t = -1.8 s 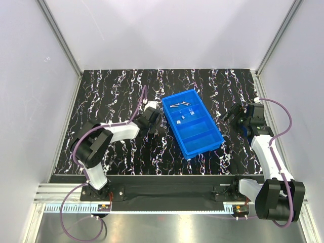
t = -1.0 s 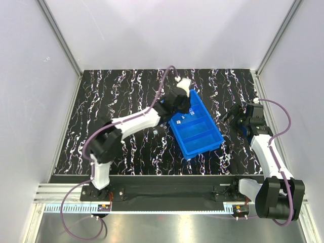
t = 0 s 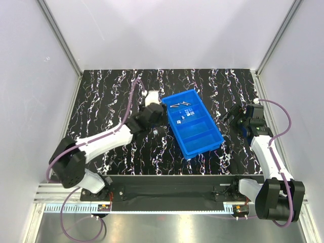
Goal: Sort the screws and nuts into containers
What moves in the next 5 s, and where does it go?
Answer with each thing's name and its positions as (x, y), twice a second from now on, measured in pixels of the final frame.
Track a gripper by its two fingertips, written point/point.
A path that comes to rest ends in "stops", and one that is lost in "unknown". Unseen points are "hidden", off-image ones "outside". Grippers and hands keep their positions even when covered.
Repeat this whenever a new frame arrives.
silver square nut: (155, 132) (155, 132) hidden hidden hidden hidden hidden hidden (182, 121) stops
left gripper: (156, 124)/(165, 126) (150, 129)/(157, 132) (152, 133)/(158, 139) (153, 132)/(157, 137) (153, 133)/(155, 135) (153, 132)/(155, 134) (164, 126)/(167, 128) (179, 123)/(185, 126) (171, 119)/(179, 121) (153, 123)/(161, 125) (153, 121)/(160, 124)

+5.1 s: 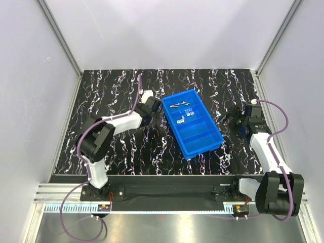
small hex nut: (161, 125) (161, 125) hidden hidden hidden hidden hidden (193, 132) stops
left gripper: (153, 121)/(160, 124) (156, 122)/(160, 125) (157, 123)/(159, 124) (156, 123)/(158, 124) (179, 127)/(181, 127) (192, 133)/(195, 135) (186, 132)/(193, 136) (166, 128)/(173, 131) (162, 127)/(168, 130) stops

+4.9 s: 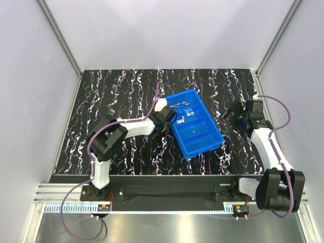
left gripper: (164, 127)/(166, 129) (164, 128)/(166, 129) (161, 129)/(165, 131) (158, 130)/(164, 133) (157, 133)/(163, 136) (157, 135)/(162, 137) (158, 136)/(161, 137) (159, 137)/(161, 138) (183, 126)/(185, 126) (189, 132)/(192, 133) (167, 117)/(176, 118)

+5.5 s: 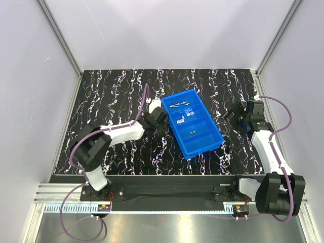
left gripper: (158, 129)/(166, 132) (162, 129)/(168, 132) (164, 130)/(169, 132) (165, 130)/(168, 131) (164, 133)/(166, 134) (165, 135)/(167, 136) (182, 132)/(184, 133) (180, 129)/(186, 130) (160, 114)/(169, 115) (161, 122)/(169, 124) (164, 125)/(170, 127)

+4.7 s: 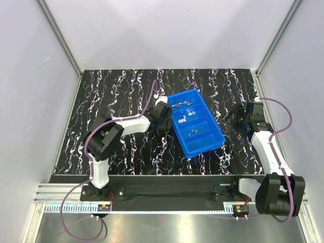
left gripper: (162, 126)/(170, 128) (164, 124)/(170, 126) (165, 124)/(167, 125) (165, 123)/(167, 124) (173, 123)/(175, 124) (192, 128)/(195, 129) (179, 116)/(186, 117) (158, 110)/(167, 111) (157, 113)/(164, 115) (158, 114)/(162, 115) (158, 115)/(160, 116)

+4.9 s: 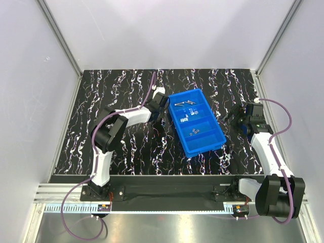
left gripper: (158, 115)/(160, 116) (157, 116)/(159, 117) (159, 118)/(161, 119) (189, 126)/(192, 127) (186, 126)/(194, 129) (153, 102)/(161, 103) (151, 113)/(158, 115) (152, 114)/(158, 116) (154, 114)/(158, 115) (157, 113)/(160, 114) (168, 116)/(170, 117)

